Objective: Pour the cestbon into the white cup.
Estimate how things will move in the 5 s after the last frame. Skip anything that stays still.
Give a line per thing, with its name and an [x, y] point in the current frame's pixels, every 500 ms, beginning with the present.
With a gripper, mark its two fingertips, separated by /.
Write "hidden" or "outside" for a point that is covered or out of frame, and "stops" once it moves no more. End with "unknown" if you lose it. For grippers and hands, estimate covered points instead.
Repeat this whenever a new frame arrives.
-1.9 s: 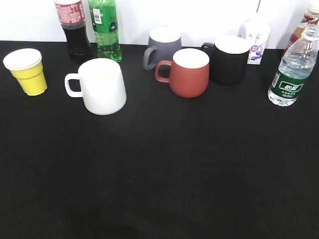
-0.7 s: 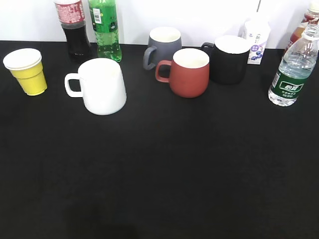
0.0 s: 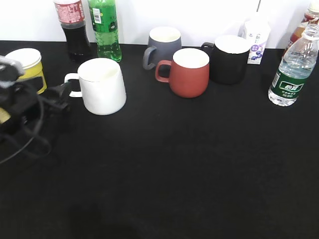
white mug: [100, 86] [101, 82] [103, 77] [128, 95] [129, 96] [129, 97] [129, 97] [171, 113] [217, 106] [230, 95] [230, 95]
clear Cestbon water bottle with green label: [295, 67] [295, 67] [295, 67] [295, 67] [295, 67] [295, 67] [294, 69] [290, 39] [287, 20] [291, 14] [294, 10]
robot's left gripper: [42, 83]/[66, 87] [76, 71]/[84, 74] [86, 50]/[88, 51] [119, 63]/[121, 65] [119, 64]/[121, 66] [119, 64]/[121, 66] [119, 64]/[121, 66] [135, 77]/[137, 80] [213, 61]/[216, 63] [210, 61]/[213, 63] [210, 61]/[213, 63]
robot's right gripper: outside outside outside outside outside [277, 89]/[308, 90] [272, 76]/[294, 76] [251, 55]/[272, 37] [252, 49]/[266, 16] [265, 18]/outside [272, 6]/outside

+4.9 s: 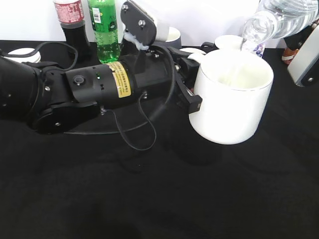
white mug: [230, 95] [229, 97] [228, 94] [218, 86] [194, 70] [163, 64] [128, 68] [111, 72] [116, 74] stops
clear Cestbon water bottle with green label: [294, 10] [295, 9] [299, 4] [298, 2] [297, 5] [300, 12] [300, 20] [301, 25] [299, 41] [294, 61] [297, 61]
robot's left gripper: [210, 61]/[213, 63] [210, 62]/[213, 64] [210, 63]/[212, 65] [190, 48]/[193, 49] [186, 46]/[189, 48] [106, 3]/[109, 4] [72, 48]/[75, 49] [96, 61]/[101, 62] [75, 91]/[90, 94] [36, 41]/[55, 45] [30, 57]/[48, 59]
robot's right gripper: [271, 6]/outside [278, 1]/outside outside outside outside [277, 3]/outside [272, 23]/[294, 20] [272, 23]/[294, 20] [286, 41]/[310, 40] [269, 73]/[294, 72] [290, 109]/[318, 114]

